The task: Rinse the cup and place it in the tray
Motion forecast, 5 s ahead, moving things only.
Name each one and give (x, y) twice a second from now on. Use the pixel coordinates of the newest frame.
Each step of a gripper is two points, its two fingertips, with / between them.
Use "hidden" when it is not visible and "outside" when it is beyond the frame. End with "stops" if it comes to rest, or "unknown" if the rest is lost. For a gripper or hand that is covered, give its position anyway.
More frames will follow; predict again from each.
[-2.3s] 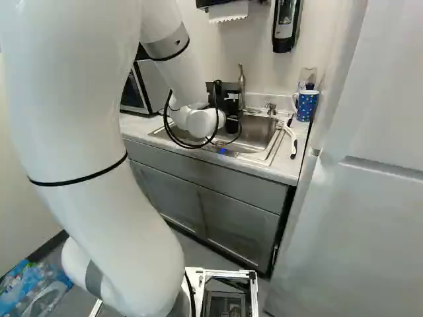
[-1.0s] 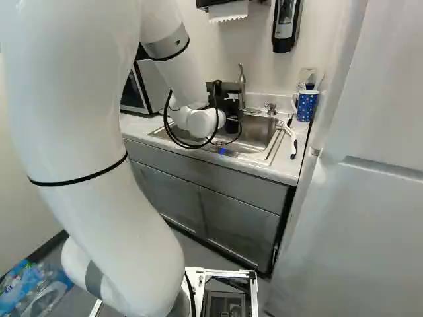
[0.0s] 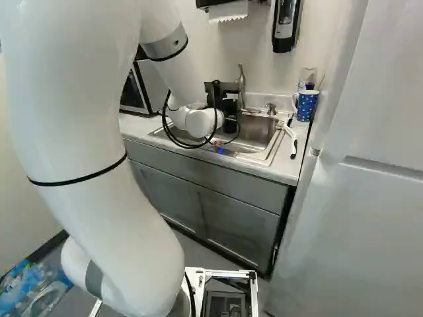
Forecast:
dark plastic cup: (229, 116) (221, 116) (211, 112) (204, 107) (199, 102) (195, 97) (193, 89) stops
black robot gripper: (221, 111)/(239, 113) (213, 110)/(230, 111) (203, 106)/(221, 108) (196, 101)/(214, 102) (191, 96)/(209, 97) (187, 91)/(205, 92) (185, 83)/(203, 84) (185, 83)/(203, 85) (186, 81)/(203, 87) (188, 78)/(202, 90) (191, 77)/(200, 92)

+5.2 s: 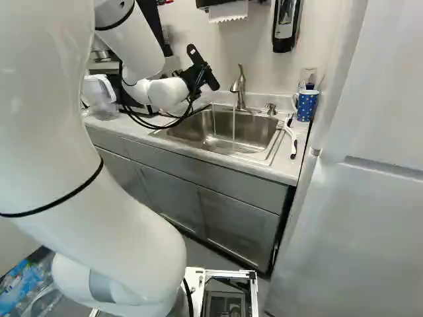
black robot gripper: (192, 77)/(200, 92) (194, 77)/(198, 94) (197, 78)/(196, 96) (200, 80)/(194, 97) (201, 82)/(191, 97) (202, 84)/(189, 97) (202, 84)/(189, 97) (202, 83)/(190, 97) (201, 81)/(192, 97) (198, 79)/(194, 96) (196, 77)/(197, 95)

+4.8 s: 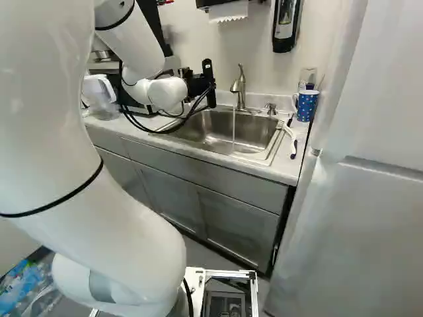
black robot gripper: (197, 78)/(196, 96) (194, 77)/(198, 94) (192, 77)/(200, 92) (189, 78)/(201, 90) (186, 80)/(202, 89) (185, 82)/(203, 85) (185, 83)/(203, 83) (185, 83)/(203, 82) (185, 83)/(203, 82) (183, 82)/(201, 82) (180, 82)/(198, 82)

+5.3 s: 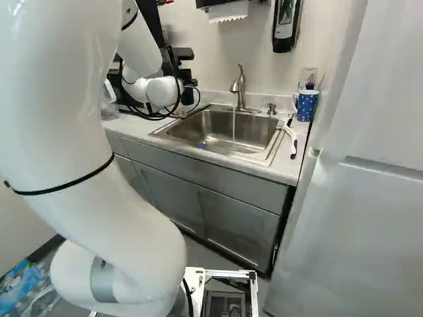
dark plastic cup: (186, 87) (184, 90) (182, 94) (180, 97) stops
black robot gripper: (178, 82)/(196, 83) (177, 85)/(194, 85) (174, 89)/(191, 90) (173, 91)/(190, 92) (172, 93)/(188, 94) (171, 94)/(189, 95) (168, 93)/(192, 95) (167, 90)/(194, 91) (166, 84)/(193, 86) (166, 78)/(193, 80) (169, 73)/(194, 74)

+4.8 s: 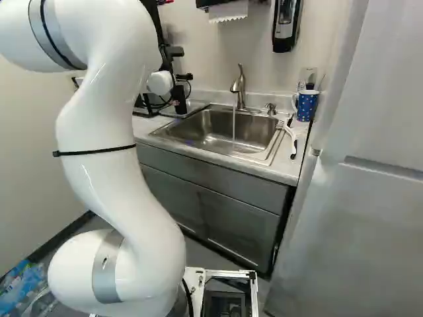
black robot gripper: (165, 75)/(192, 77) (174, 70)/(197, 71) (186, 65)/(203, 66) (204, 60)/(211, 61) (218, 56)/(221, 57) (228, 53)/(230, 53) (234, 53)/(237, 53) (236, 56)/(239, 57) (238, 59)/(241, 60) stops

